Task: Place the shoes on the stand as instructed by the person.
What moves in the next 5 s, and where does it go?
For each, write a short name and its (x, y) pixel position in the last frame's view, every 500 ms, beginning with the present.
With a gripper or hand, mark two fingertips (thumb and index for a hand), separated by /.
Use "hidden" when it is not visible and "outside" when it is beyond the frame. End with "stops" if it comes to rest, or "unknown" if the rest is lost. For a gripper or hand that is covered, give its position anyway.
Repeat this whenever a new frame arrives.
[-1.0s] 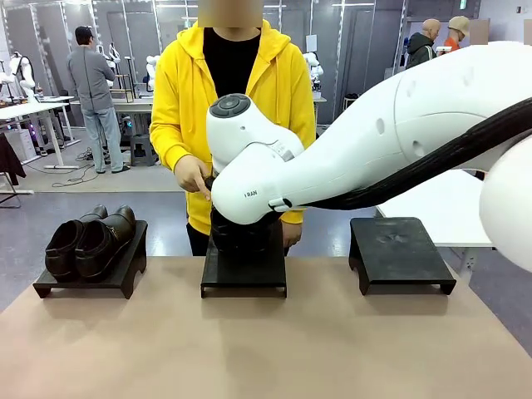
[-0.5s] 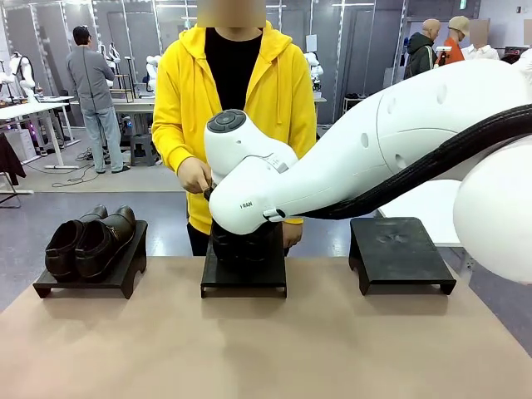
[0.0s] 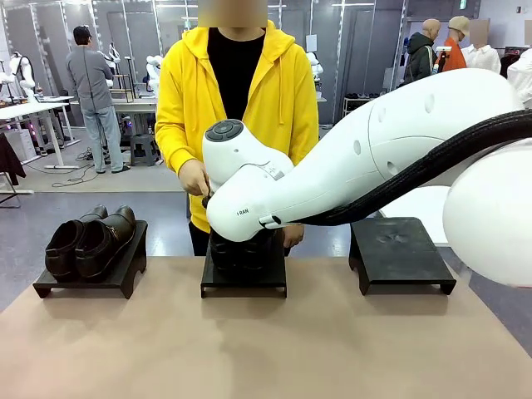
hand on the left: (208, 183)/(206, 196) (209, 182)/(206, 194) (207, 197)/(204, 207) (202, 219)/(199, 227) (198, 236)/(193, 241) (198, 241)/(193, 245) (199, 241)/(194, 245) stops
robot's right gripper: (241, 242)/(238, 242) (245, 243)/(233, 243) (253, 237)/(223, 236) (255, 233)/(220, 233) (255, 235)/(221, 234) (255, 234)/(221, 234) (255, 231)/(221, 230) (270, 210)/(233, 198) (339, 227)/(311, 196) (416, 256)/(392, 215) (416, 255)/(391, 215)

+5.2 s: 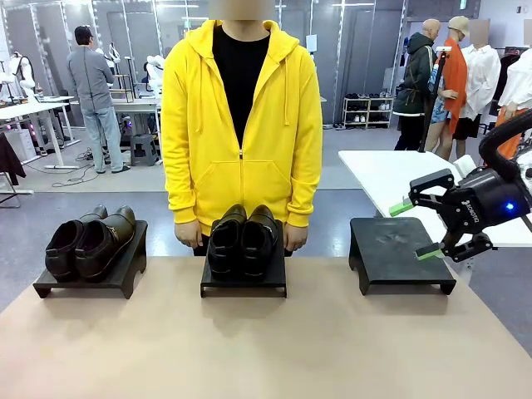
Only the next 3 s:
robot's right gripper: (416, 255)/(391, 215) (464, 262)/(446, 217) (509, 278)/(500, 231) (530, 296)/outside stops

